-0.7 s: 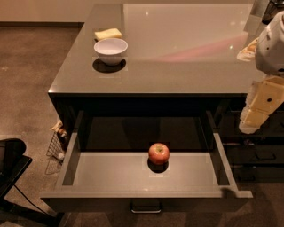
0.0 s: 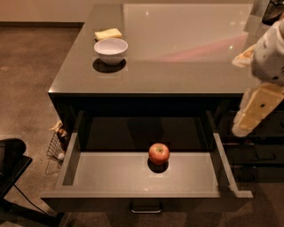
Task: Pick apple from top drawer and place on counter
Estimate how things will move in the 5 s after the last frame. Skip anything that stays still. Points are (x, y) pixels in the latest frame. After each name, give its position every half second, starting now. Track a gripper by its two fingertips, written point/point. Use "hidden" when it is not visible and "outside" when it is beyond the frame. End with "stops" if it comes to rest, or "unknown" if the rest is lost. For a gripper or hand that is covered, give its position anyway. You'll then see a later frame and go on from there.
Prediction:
red apple: (159, 154) (159, 154) (159, 154) (159, 154) (159, 154) (158, 153) (158, 147) (162, 134) (171, 109) (176, 93) (176, 85)
robot gripper: (237, 133)/(234, 62) (205, 153)/(207, 95) (185, 161)/(190, 110) (173, 165)/(179, 115) (162, 172)/(168, 125) (152, 173)/(157, 136) (149, 163)/(153, 136) (153, 149)/(156, 124) (160, 122)/(164, 99) (166, 107)/(169, 85) (166, 97)/(169, 78)

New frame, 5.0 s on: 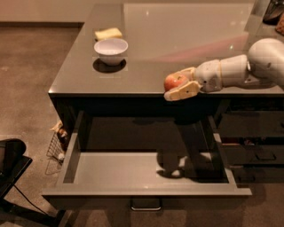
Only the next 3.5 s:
red apple: (176, 85) (177, 75) (179, 65) (178, 60) (175, 63) (173, 64) (174, 67) (175, 69)
robot gripper: (166, 97)/(169, 78) (166, 86)/(170, 69) (167, 74)/(172, 59) (166, 68)/(171, 54) (163, 71)/(169, 57) (161, 72)/(168, 58) (159, 75)/(171, 56) (158, 78)/(174, 54)

